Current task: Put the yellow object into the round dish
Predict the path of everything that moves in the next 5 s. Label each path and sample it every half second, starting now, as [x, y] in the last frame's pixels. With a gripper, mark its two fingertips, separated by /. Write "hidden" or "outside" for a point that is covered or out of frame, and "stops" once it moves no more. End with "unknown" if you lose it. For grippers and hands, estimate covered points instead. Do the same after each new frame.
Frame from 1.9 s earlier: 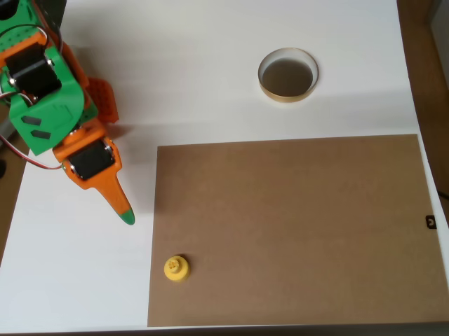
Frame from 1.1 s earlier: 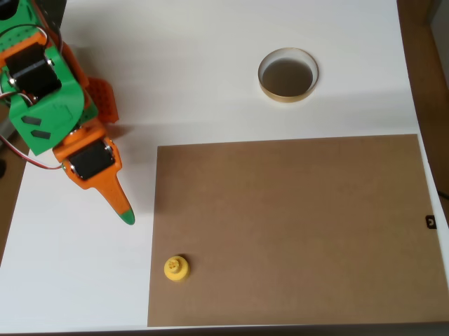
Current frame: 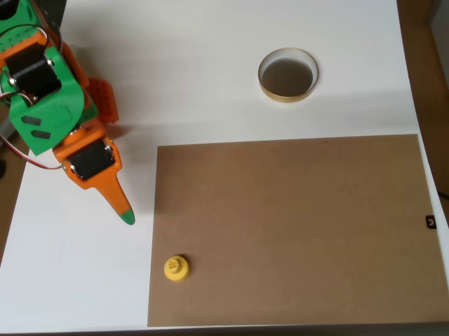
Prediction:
gripper: [130, 222]/[131, 223] [130, 222]/[131, 223] [130, 222]/[130, 222] [130, 222]/[130, 222] [128, 222]/[128, 222] [126, 221]/[134, 230] [139, 220]/[157, 233] [149, 225]/[181, 253] [160, 240]/[193, 277] [164, 242]/[197, 279] [166, 250]/[195, 280]

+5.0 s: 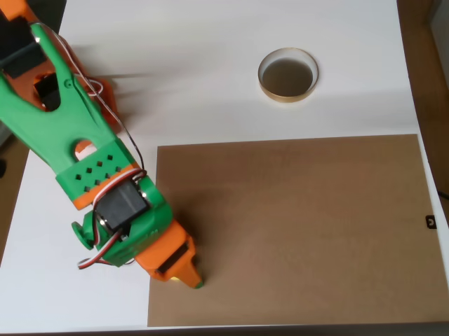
yellow cylindrical peg: [177, 268] hidden hidden [177, 231] [198, 169] [219, 106] [235, 92] [250, 78] [268, 69] [281, 65] [283, 67]
gripper: [166, 250]/[195, 280] [166, 256]/[187, 279] [167, 257]/[177, 267] [170, 234]/[181, 243] [199, 167]/[213, 169] [211, 113]/[226, 110] [216, 80]/[229, 76] [239, 82]/[251, 76] [261, 80]/[273, 74] [275, 68]/[287, 62] [274, 72]/[285, 66]

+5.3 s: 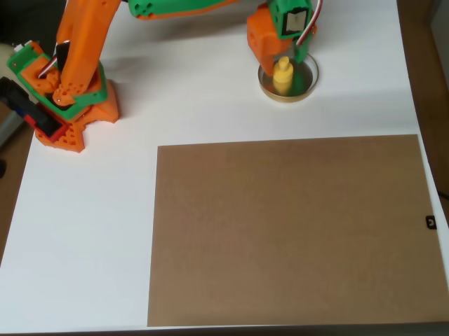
gripper: [273, 74]/[294, 64] [261, 79]/[291, 64] [235, 73]/[269, 54] [227, 124]/[274, 106] [203, 173]/[253, 169] [167, 211]/[208, 224] [139, 233]/[164, 255] [131, 220]/[150, 235] [128, 217]/[145, 230] [130, 216]/[147, 230] [128, 218]/[140, 234]

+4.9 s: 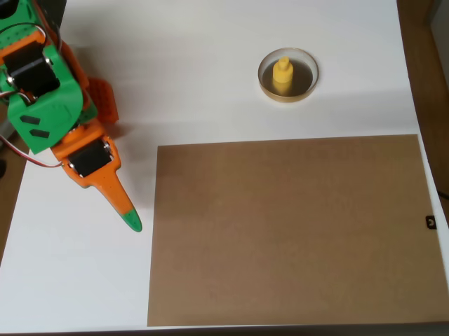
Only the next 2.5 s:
gripper: [127, 218]/[140, 234] [129, 217]/[141, 232] [129, 218]/[135, 225] [130, 223]/[136, 224] [123, 205]/[131, 203] [108, 239]/[108, 243]

